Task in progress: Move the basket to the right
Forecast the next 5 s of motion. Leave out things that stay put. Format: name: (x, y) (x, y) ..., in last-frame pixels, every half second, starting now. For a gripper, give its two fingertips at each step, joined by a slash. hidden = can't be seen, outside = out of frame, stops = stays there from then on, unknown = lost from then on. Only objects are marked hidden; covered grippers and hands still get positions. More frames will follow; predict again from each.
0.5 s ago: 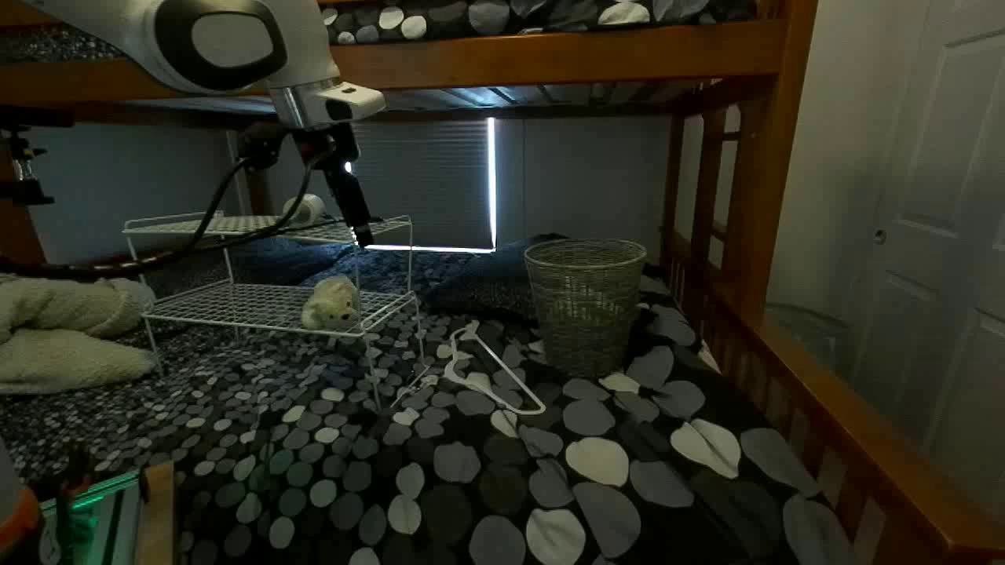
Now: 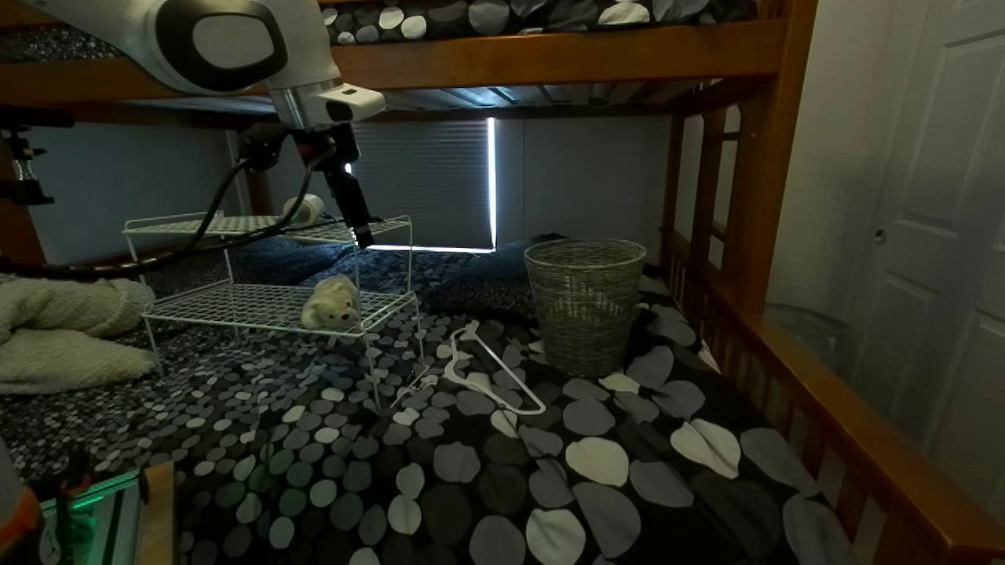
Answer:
gripper: (369, 245)/(355, 227) (377, 243)/(363, 225) (449, 249)/(437, 229) (502, 239)/(491, 221) (537, 234)/(533, 216) (541, 234)/(537, 215) (561, 257)/(560, 237) (566, 276)/(566, 255) (572, 283)/(571, 260) (576, 288)/(576, 275) (578, 286)/(578, 283)

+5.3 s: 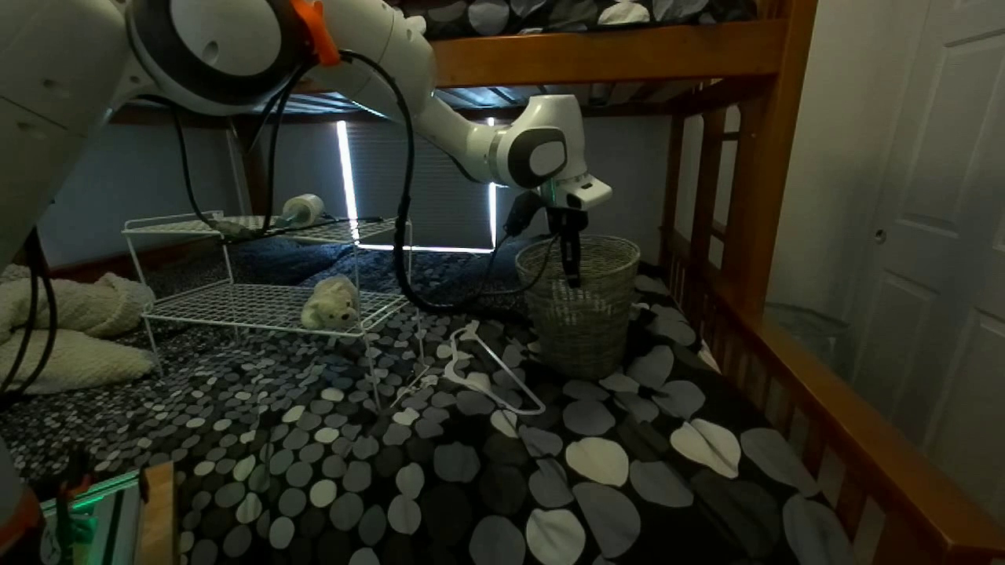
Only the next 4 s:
woven wicker basket: (578, 304) (577, 321) (575, 337) (568, 348) (557, 354) stops
gripper: (576, 286)/(576, 283) (560, 266)/(560, 264) (565, 272)/(566, 270) (565, 296)/(566, 295) (557, 316)/(560, 312) (552, 293)/(559, 282) (542, 255)/(532, 245) (547, 240)/(530, 232) (547, 240)/(530, 232)

